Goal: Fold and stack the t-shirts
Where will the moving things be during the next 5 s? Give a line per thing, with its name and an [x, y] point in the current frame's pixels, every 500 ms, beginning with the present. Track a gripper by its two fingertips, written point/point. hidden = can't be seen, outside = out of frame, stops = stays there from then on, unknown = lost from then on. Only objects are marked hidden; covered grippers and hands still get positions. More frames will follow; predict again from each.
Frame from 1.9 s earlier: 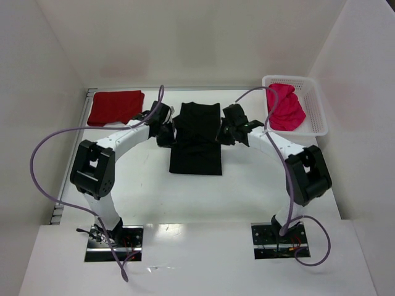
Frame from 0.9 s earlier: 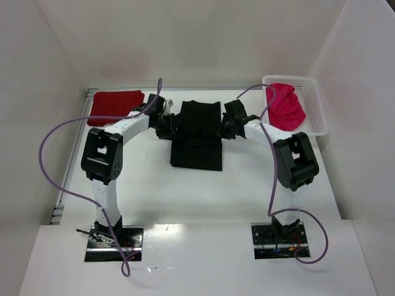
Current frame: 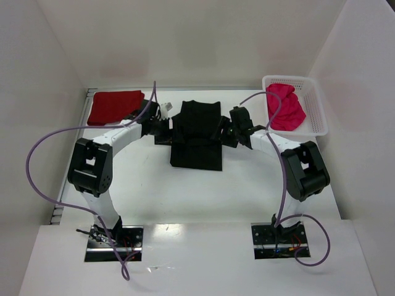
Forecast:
robot's left gripper: [172, 144]/[184, 142] [175, 147]/[185, 145] [180, 141]/[185, 140] [178, 131]/[185, 130] [172, 124]/[184, 121] [176, 130]/[178, 130] [183, 135]/[184, 135] [181, 130]/[184, 130] [167, 120]/[179, 120] [165, 148]/[179, 147] [166, 162]/[181, 161]
robot's right gripper: [211, 138]/[222, 143] [207, 141]/[217, 145] [210, 138]/[215, 140] [208, 123]/[213, 125] [207, 119]/[221, 124] [212, 129]/[212, 129] [206, 134]/[207, 134] [205, 130]/[206, 130] [204, 115]/[217, 117] [216, 142]/[234, 146] [215, 162]/[231, 166]

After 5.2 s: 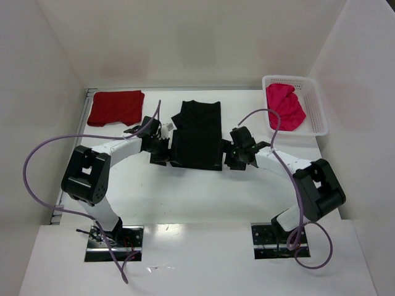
black t-shirt: [197, 136] [197, 136] [197, 136] [198, 137] [200, 138] [203, 136] [201, 130] [201, 123] [205, 116] stops
robot's left gripper: [167, 165]/[182, 163] [168, 164]/[180, 162] [171, 164]/[179, 162] [176, 162]/[176, 162] [180, 164]/[180, 164] [184, 137]/[184, 137] [179, 118]/[179, 118] [181, 112]/[186, 111] [180, 99]/[180, 99] [180, 101]/[188, 100] [166, 98]/[179, 100]
robot's right gripper: [214, 164]/[230, 168] [213, 164]/[225, 167] [217, 166]/[220, 167] [218, 167]/[218, 167] [215, 166]/[215, 166] [228, 140]/[228, 140] [222, 121]/[222, 121] [221, 118]/[221, 118] [219, 98]/[219, 98] [210, 94]/[224, 100] [219, 98]/[235, 101]

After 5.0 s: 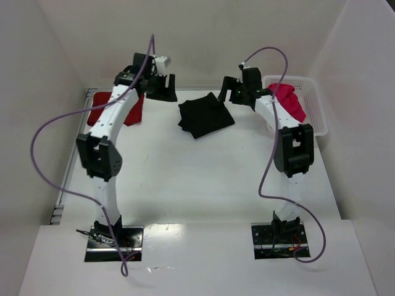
black t-shirt: [206, 116] [206, 116] [206, 116] [205, 116] [204, 120] [203, 122] [203, 123] [201, 130] [198, 144] [195, 149] [193, 154]
robot's left gripper: [163, 98]/[177, 100] [169, 144]/[184, 143] [182, 131]/[195, 126] [186, 130]/[194, 126] [186, 131]/[195, 127] [181, 133]/[193, 130] [186, 138]/[191, 137] [186, 143]/[186, 143] [181, 163]/[181, 163] [169, 160]/[186, 159] [163, 142]/[178, 139]
robot's right gripper: [219, 98]/[236, 101] [219, 114]/[235, 115] [220, 114]/[235, 115] [221, 114]/[229, 114] [220, 127]/[223, 127] [213, 132]/[227, 134] [217, 138]/[223, 139] [218, 147]/[218, 147] [219, 157]/[220, 157] [213, 152]/[231, 154] [210, 143]/[223, 144]

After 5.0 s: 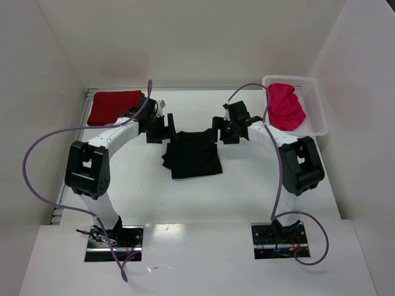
black t-shirt: [193, 154] [193, 154] [193, 154] [193, 154] [192, 151] [190, 143] [189, 134] [188, 130] stops
robot's left gripper: [163, 142]/[178, 139] [165, 141]/[177, 138] [166, 145]/[179, 142] [174, 145]/[174, 145] [173, 134]/[173, 134] [169, 126]/[169, 126] [173, 116]/[173, 116] [170, 111]/[170, 111] [158, 114]/[170, 110] [175, 111]/[176, 111] [187, 136]/[187, 136]
robot's right gripper: [209, 141]/[223, 143] [210, 141]/[220, 142] [209, 143]/[216, 144] [211, 143]/[211, 143] [211, 131]/[211, 131] [208, 123]/[209, 123] [207, 118]/[207, 118] [217, 114]/[218, 114] [212, 111]/[216, 112] [205, 117]/[205, 117] [200, 128]/[200, 128]

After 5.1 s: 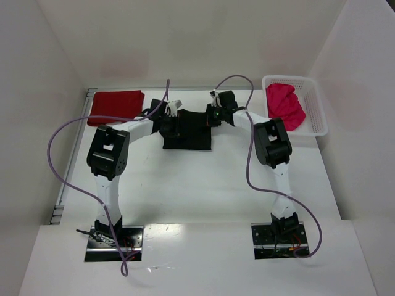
robot's left gripper: [186, 137]/[186, 137] [183, 139]/[187, 139] [154, 119]/[167, 117] [160, 131]/[172, 130] [162, 129]/[173, 128] [170, 131]/[180, 131] [150, 124]/[163, 122] [155, 133]/[167, 130] [167, 132]/[179, 131] [172, 132]/[180, 130] [175, 134]/[176, 133]
robot's right gripper: [200, 125]/[200, 125] [210, 110]/[210, 110] [210, 114]/[221, 116] [199, 132]/[209, 132] [200, 129]/[207, 129] stops

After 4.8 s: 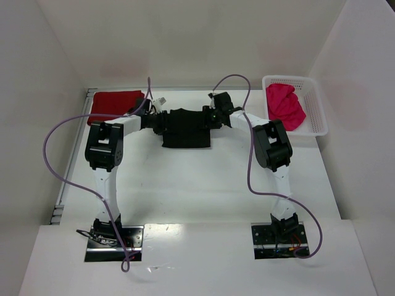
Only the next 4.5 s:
black t-shirt: [186, 129] [185, 127] [170, 113] [149, 106] [128, 99] [107, 91] [106, 97] [125, 49] [118, 99] [114, 99]
robot's left gripper: [175, 134]/[177, 133] [173, 131]/[174, 131] [157, 110]/[159, 110] [135, 100]/[136, 100] [116, 102]/[117, 102] [97, 88]/[99, 88] [107, 98]/[109, 98] [113, 48]/[115, 48] [117, 103]/[118, 103] [103, 100]/[105, 100]
robot's right gripper: [200, 128]/[206, 128] [196, 126]/[210, 126] [212, 103]/[229, 106] [217, 111]/[234, 113] [218, 112]/[236, 113] [218, 113]/[236, 114] [219, 113]/[236, 114] [219, 117]/[237, 118] stops

